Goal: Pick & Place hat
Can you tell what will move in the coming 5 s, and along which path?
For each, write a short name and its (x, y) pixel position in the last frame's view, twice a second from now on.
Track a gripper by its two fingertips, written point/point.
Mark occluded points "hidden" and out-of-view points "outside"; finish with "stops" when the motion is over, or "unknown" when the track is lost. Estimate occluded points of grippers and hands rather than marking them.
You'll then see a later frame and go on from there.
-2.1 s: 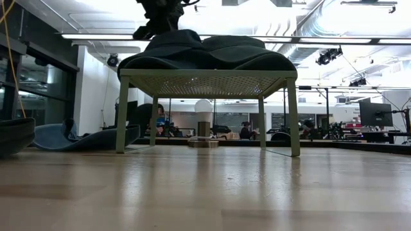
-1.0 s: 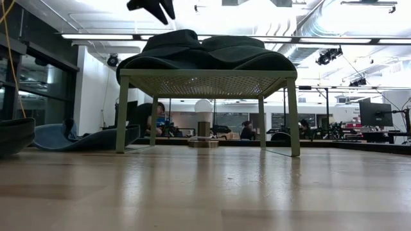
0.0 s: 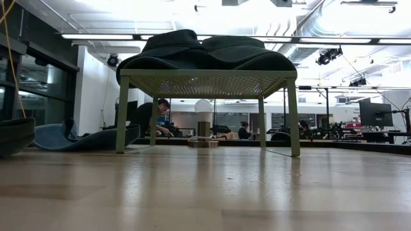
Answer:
olive green cap: (12, 137) (12, 137) (12, 137) (10, 137) (9, 137) (8, 137) (62, 84) (116, 31) hidden hidden hidden
robot's left gripper: outside (69, 32)/(70, 26) (39, 84)/(42, 81) (20, 111)/(26, 113) (6, 126)/(10, 130) outside (40, 30)/(40, 29) outside outside outside outside
robot's right gripper: outside outside/(289, 3) outside/(293, 5) outside/(293, 5) outside/(293, 5) outside/(293, 5) outside/(294, 5) outside outside outside outside

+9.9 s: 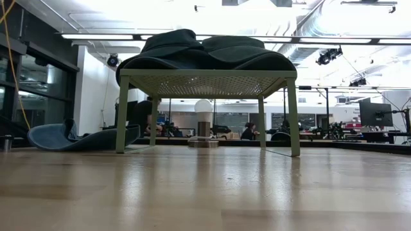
olive green cap: hidden (247, 4) (252, 12) (240, 27) (238, 36) stops
robot's left gripper: outside outside outside outside outside outside outside outside outside outside (74, 73)/(60, 75)
robot's right gripper: outside outside outside (249, 16)/(249, 16) (246, 36)/(246, 36) (244, 38)/(246, 40) (248, 20)/(256, 28) outside outside outside outside

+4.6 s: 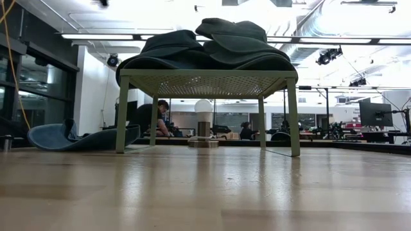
blue denim cap: (82, 137) (82, 137) (82, 137) (82, 137) (82, 137) (82, 137) (82, 137) (88, 139) (65, 139) (44, 127) (42, 90)
robot's left gripper: outside (69, 93)/(54, 96) (56, 114)/(47, 126) (64, 130)/(63, 142) (73, 133)/(75, 144) (77, 128)/(80, 138) (78, 132)/(82, 141) (83, 140)/(88, 147) (70, 143)/(70, 143) (6, 113)/(5, 113) outside

